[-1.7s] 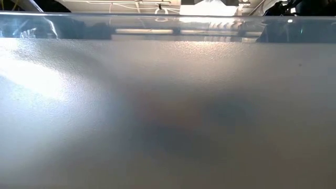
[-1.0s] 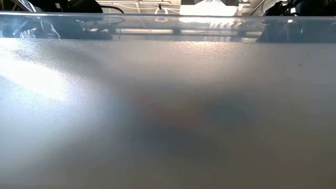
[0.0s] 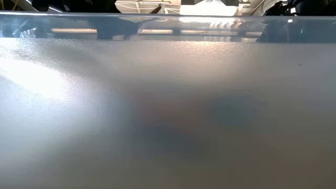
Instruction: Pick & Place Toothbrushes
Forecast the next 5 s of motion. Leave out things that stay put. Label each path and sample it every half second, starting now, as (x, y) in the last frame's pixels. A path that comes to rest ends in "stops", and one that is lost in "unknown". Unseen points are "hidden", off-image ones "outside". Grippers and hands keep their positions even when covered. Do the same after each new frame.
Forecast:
gray packaged toothbrush: (135, 29) (142, 28) (149, 27) (163, 32) (167, 53) hidden hidden hidden hidden hidden hidden

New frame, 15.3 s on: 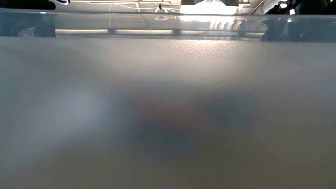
orange packaged toothbrush: hidden hidden hidden hidden (108, 22) (117, 22) (119, 17) (117, 12) (108, 5) (106, 5) (155, 25)

